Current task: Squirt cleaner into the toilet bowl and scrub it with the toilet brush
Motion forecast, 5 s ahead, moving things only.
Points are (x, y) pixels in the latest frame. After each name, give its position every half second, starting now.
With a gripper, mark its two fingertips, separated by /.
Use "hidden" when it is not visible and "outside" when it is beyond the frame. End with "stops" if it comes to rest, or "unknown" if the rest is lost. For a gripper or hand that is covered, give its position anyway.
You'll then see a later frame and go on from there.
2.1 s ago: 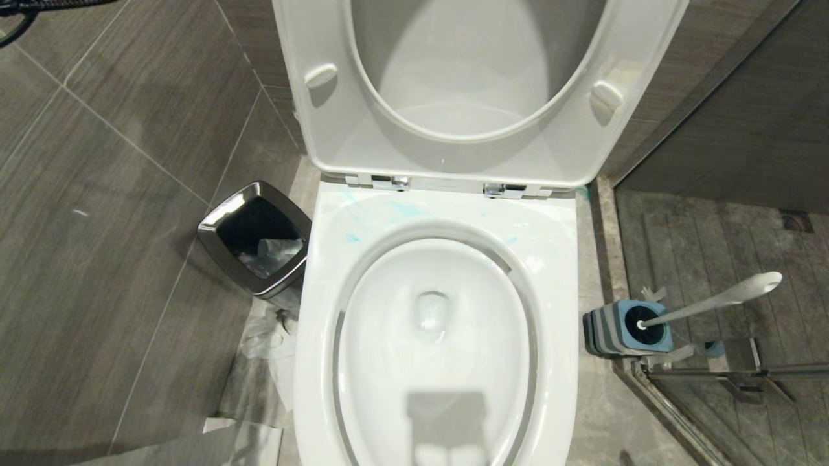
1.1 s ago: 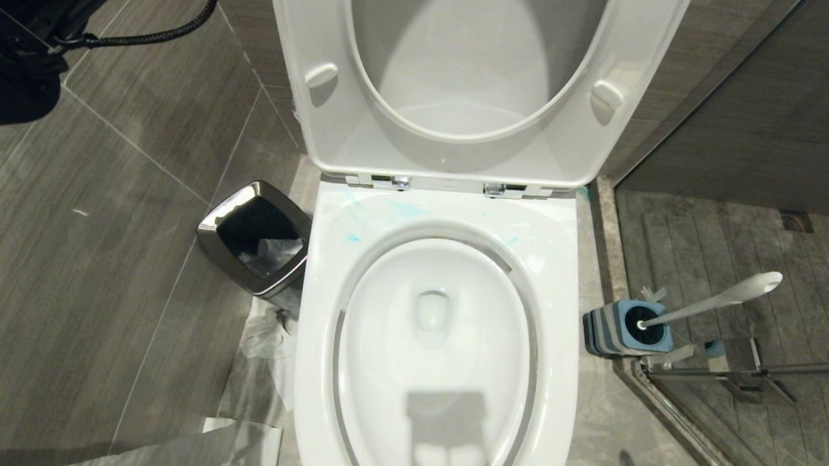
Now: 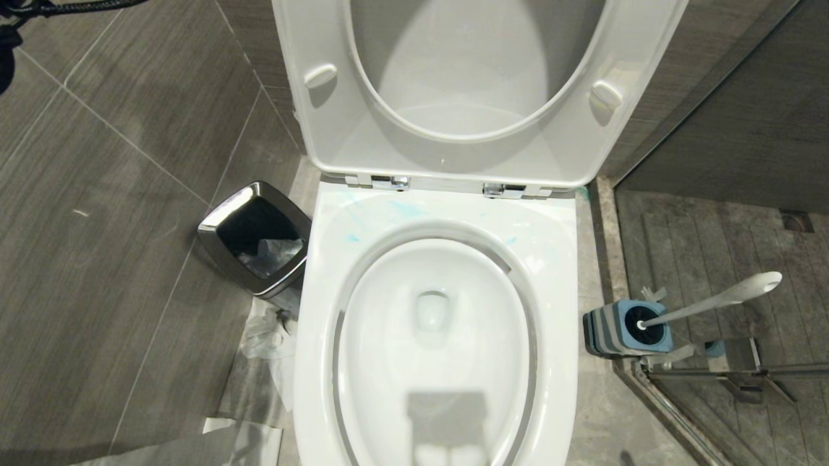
white toilet lid: (471, 67) (471, 67) (471, 67) (472, 67) (475, 67) (484, 69) (495, 74) (501, 79) (500, 82) (499, 84) (491, 94)
white toilet seat: (471, 80) (471, 80) (471, 80) (472, 80) (475, 80) (484, 82) (494, 85) (498, 106) (499, 191) (499, 275) (489, 315)
robot's left gripper: outside outside outside outside outside outside outside outside outside outside (31, 125)/(27, 125)

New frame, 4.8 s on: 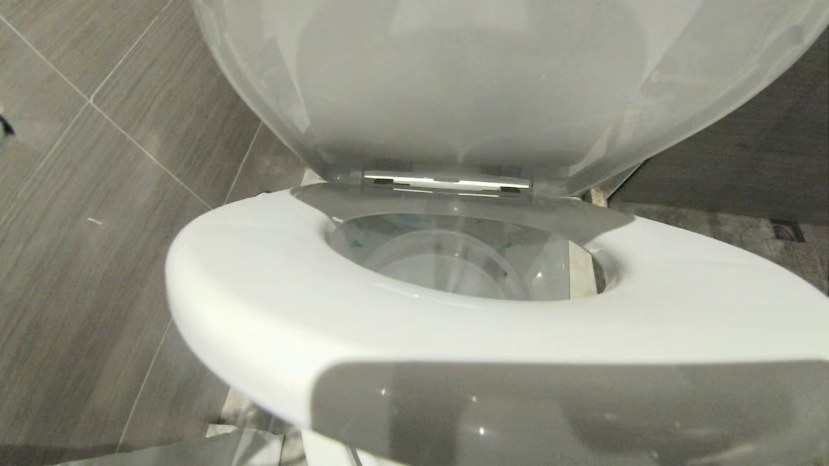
white toilet lid: (499, 85) (478, 108) (462, 139) (452, 179) (451, 190) (451, 200) (450, 209) (449, 220) (449, 232) (447, 289) (444, 324)
white toilet seat: (500, 326) (473, 298) (454, 282) (446, 284) (446, 296) (445, 307) (444, 315) (444, 322) (443, 329) (443, 337) (442, 345)
robot's left gripper: (8, 122)/(4, 121) (74, 131)/(72, 131) (107, 139)/(106, 139) (138, 156)/(137, 156) (154, 191)/(154, 191) (104, 64)/(105, 63) (165, 60)/(168, 60) (287, 100)/(289, 101) (365, 164)/(366, 165) (366, 258)/(368, 259) (364, 318)/(366, 320)

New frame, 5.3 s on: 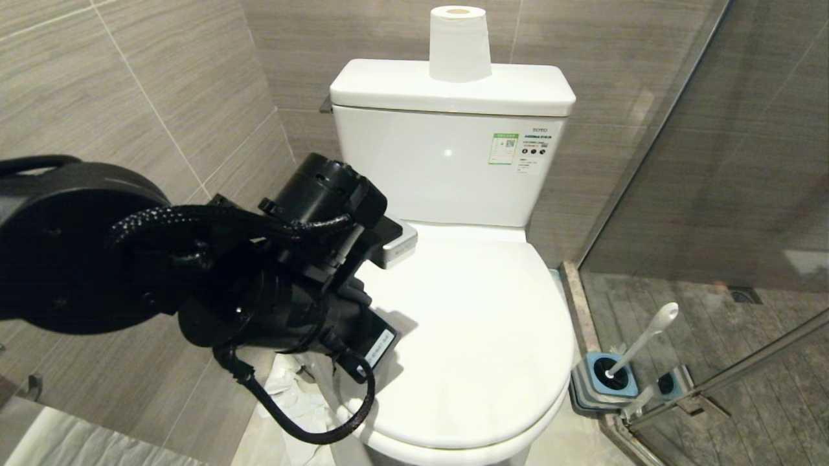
white toilet lid: (443, 339) (440, 353) (438, 362) stops
white toilet seat: (442, 351) (439, 361) (437, 366) stops
robot's left gripper: (384, 325)/(385, 327) (399, 337)/(401, 338) (398, 357)/(399, 358) (400, 365)/(401, 366) (401, 374)/(402, 375) (386, 341)/(387, 341) (341, 275)/(343, 275) (200, 172)/(202, 172) (51, 108)/(54, 107) outside outside

